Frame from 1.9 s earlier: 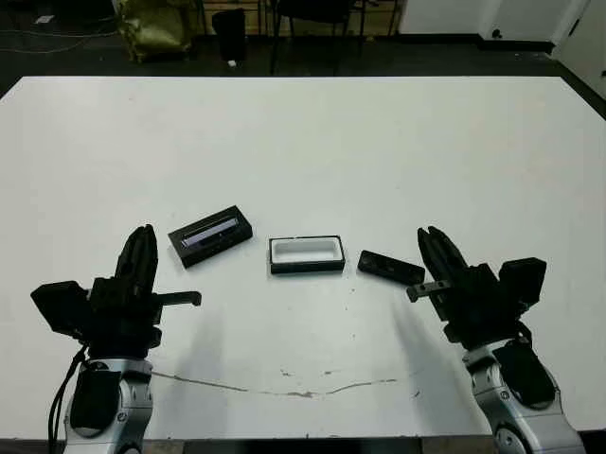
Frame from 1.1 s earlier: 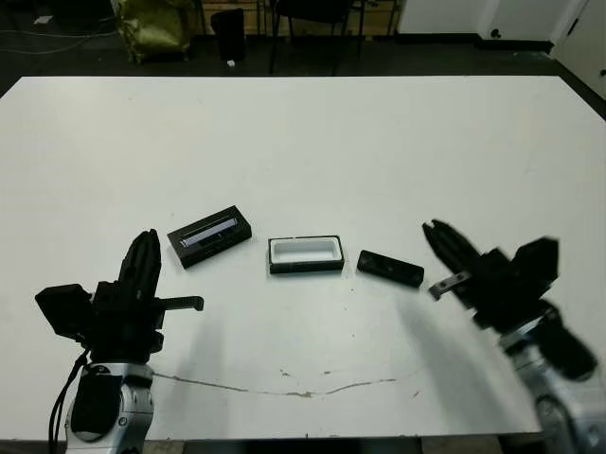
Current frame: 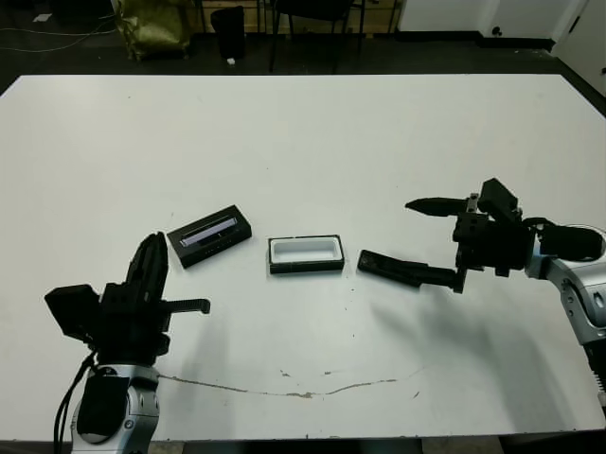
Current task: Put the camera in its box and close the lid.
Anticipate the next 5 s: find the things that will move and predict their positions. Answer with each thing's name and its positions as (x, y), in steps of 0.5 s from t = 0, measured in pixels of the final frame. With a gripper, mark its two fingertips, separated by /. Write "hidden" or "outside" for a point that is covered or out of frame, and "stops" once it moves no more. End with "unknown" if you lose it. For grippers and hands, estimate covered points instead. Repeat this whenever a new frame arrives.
small black camera: (391, 268) (391, 268) (391, 268) (391, 268) (391, 268) (390, 263) (394, 244) (368, 193) (327, 200) (314, 221) (313, 231)
left gripper: (152, 234)/(161, 232) (154, 236)/(163, 233) (155, 236)/(165, 233) (156, 236)/(165, 234) (156, 236)/(165, 235) (157, 236)/(165, 235) (159, 236)/(168, 235) (162, 239)/(171, 238) stops
right gripper: (390, 268)/(405, 205) (389, 277)/(405, 220) (388, 283)/(403, 228) (386, 292)/(401, 237) (389, 292)/(401, 252) (390, 278)/(399, 252) (396, 256)/(403, 235) (375, 207)/(379, 182) (337, 213)/(336, 188) (325, 233)/(322, 208) (324, 242)/(320, 217)

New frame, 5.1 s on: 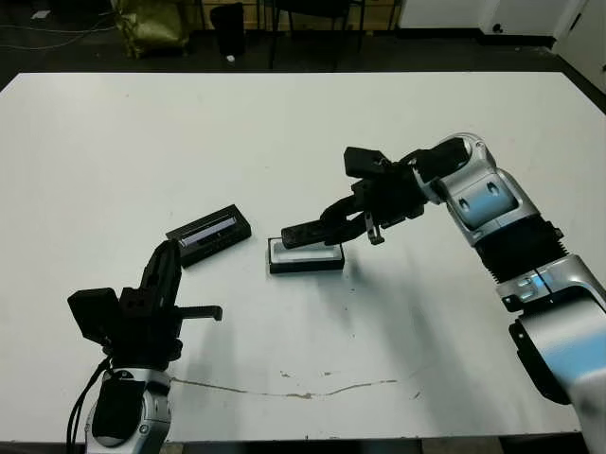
small black camera: (313, 233) (313, 238) (308, 242) (305, 244) (304, 246) (305, 247) stops
right gripper: (324, 243)/(320, 219) (322, 249)/(319, 224) (319, 253)/(315, 229) (315, 255)/(311, 230) (313, 256)/(309, 231) (312, 259)/(308, 233) (308, 260)/(305, 233) (297, 267)/(297, 227) (296, 282)/(299, 219) (298, 241)/(315, 176) (332, 198)/(361, 151)

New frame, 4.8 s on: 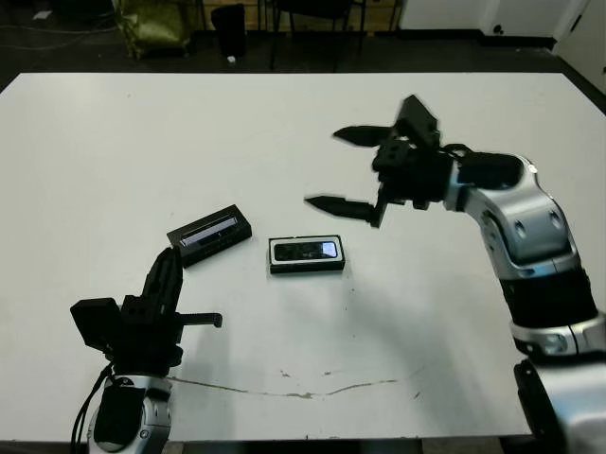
left gripper: (169, 248)/(177, 247) (151, 243)/(160, 241) (156, 215)/(176, 234) (161, 188)/(193, 228) (166, 172)/(205, 225) (171, 198)/(206, 238) (180, 205)/(211, 245) (187, 211)/(217, 252) (188, 215)/(218, 257) (185, 218)/(216, 259) (187, 222)/(217, 263)
right gripper: (304, 199)/(332, 134) (374, 198)/(404, 176) (387, 215)/(409, 199) (400, 231)/(414, 222) (410, 246)/(418, 241) (409, 249)/(418, 244) (411, 252)/(419, 246) (414, 252)/(422, 247) (416, 252)/(425, 248) (418, 253)/(427, 249) (420, 255)/(428, 251)

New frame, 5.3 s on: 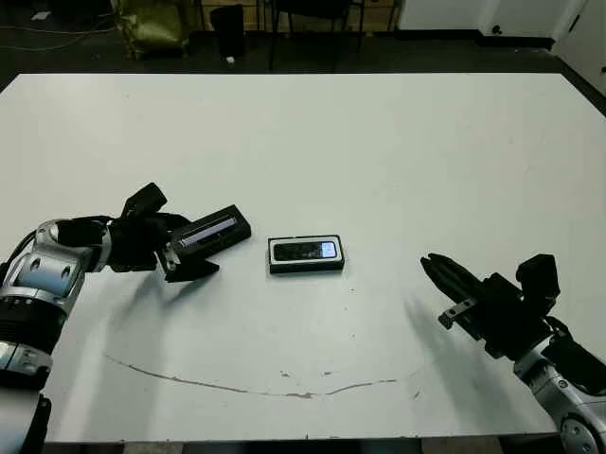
black box lid: (209, 236) (211, 237) (215, 240) (230, 229) (251, 209) (277, 212) (307, 232) (318, 232) (317, 234) (316, 238) (314, 242)
left gripper: (192, 223)/(220, 267) (195, 226)/(221, 270) (199, 231)/(216, 259) (213, 218)/(227, 246) (234, 195)/(248, 232) (262, 196)/(271, 233) (294, 213)/(295, 244) (305, 214)/(305, 244) (303, 216)/(304, 245) (301, 219)/(304, 248) (299, 223)/(302, 252)

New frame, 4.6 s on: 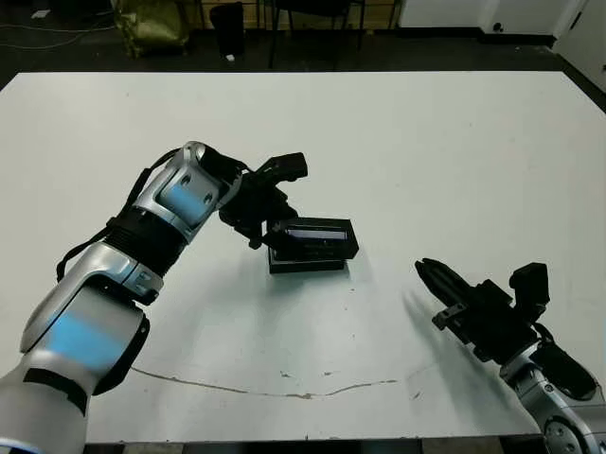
black box lid: (316, 238) (314, 243) (311, 248) (307, 249) (305, 250) stops
left gripper: (301, 219)/(304, 249) (299, 224)/(301, 253) (296, 229)/(299, 257) (292, 232)/(295, 260) (289, 233)/(294, 263) (288, 233)/(293, 264) (286, 235)/(294, 271) (284, 238)/(290, 284) (282, 240)/(282, 298) (245, 246)/(245, 306) (193, 233)/(204, 285)

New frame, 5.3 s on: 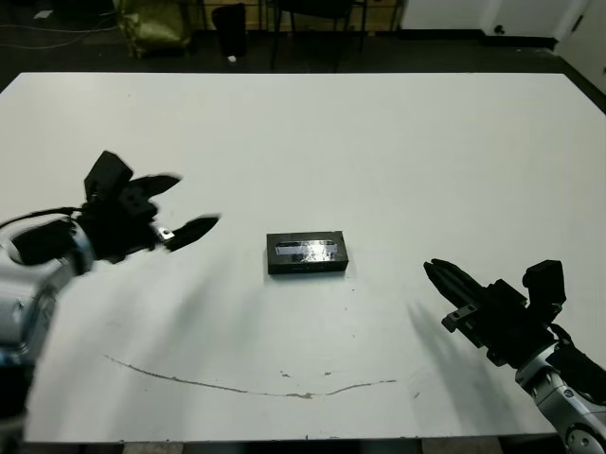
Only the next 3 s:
left gripper: (182, 178)/(221, 217) (276, 183)/(291, 189) (302, 214)/(311, 216) (300, 237)/(308, 239) (300, 241)/(308, 243) (238, 231)/(246, 232) (160, 217)/(169, 217)
right gripper: (424, 263)/(432, 259) (421, 264)/(429, 260) (418, 265)/(425, 261) (417, 265)/(424, 261) (416, 265)/(423, 261) (425, 259)/(433, 255) (436, 251)/(445, 247)

